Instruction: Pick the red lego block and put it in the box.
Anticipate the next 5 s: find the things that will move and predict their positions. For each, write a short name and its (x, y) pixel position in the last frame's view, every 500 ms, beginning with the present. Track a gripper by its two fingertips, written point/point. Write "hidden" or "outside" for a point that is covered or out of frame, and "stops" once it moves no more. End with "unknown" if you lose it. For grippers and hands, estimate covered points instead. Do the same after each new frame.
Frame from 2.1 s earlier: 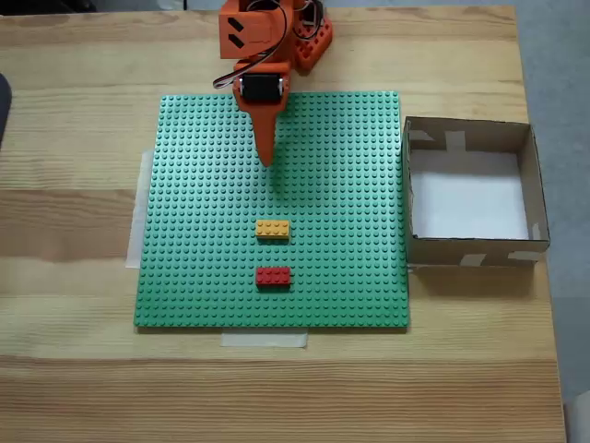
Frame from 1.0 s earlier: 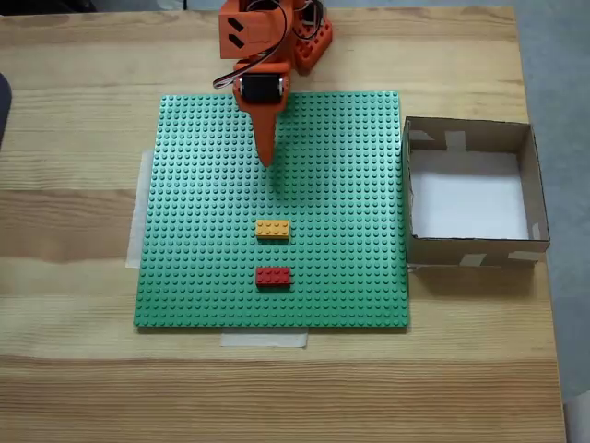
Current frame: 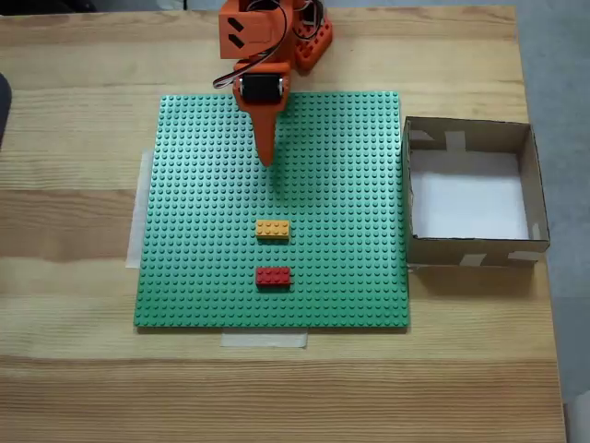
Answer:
gripper: (265, 170)/(265, 170) (265, 170)/(265, 170) (266, 170)/(266, 170) (267, 166)/(267, 166) (261, 152)/(261, 152) (254, 168)/(254, 168) (255, 207)/(254, 208) (262, 227)/(260, 237) (261, 239)/(259, 261) (261, 259)/(260, 281) (264, 268)/(263, 293)

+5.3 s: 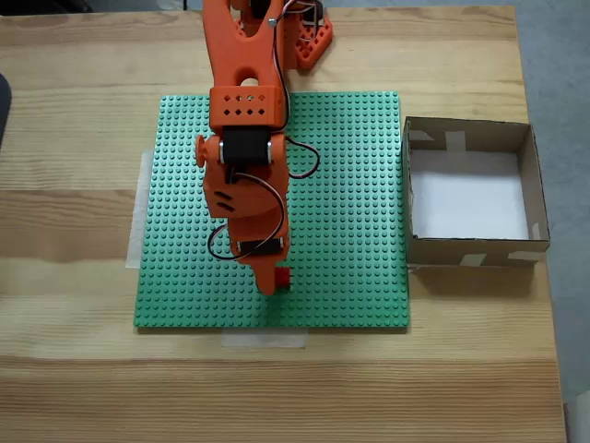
red lego block: (273, 276) (273, 276) (274, 275) (273, 270) (278, 224) (293, 174) (369, 151) (457, 132) (471, 170) (469, 194) (469, 194)
gripper: (268, 268)/(268, 297) (271, 271)/(271, 303) (274, 271)/(274, 290) (274, 271)/(274, 281) (262, 236)/(262, 246) (296, 178)/(296, 186) (369, 142)/(374, 148) (458, 135)/(468, 141) (473, 173)/(483, 179) (471, 197)/(481, 204) (472, 195)/(483, 201)

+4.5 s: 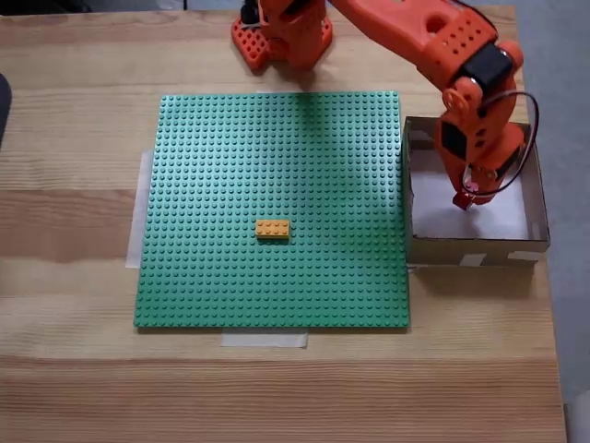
gripper: (471, 197)/(481, 204) (472, 195)/(483, 201) (480, 195)/(497, 206) (494, 152)/(514, 158) (410, 114)/(418, 115) (306, 111)/(306, 111) (263, 147)/(263, 147) (264, 163)/(264, 163) (268, 173)/(268, 173) stops

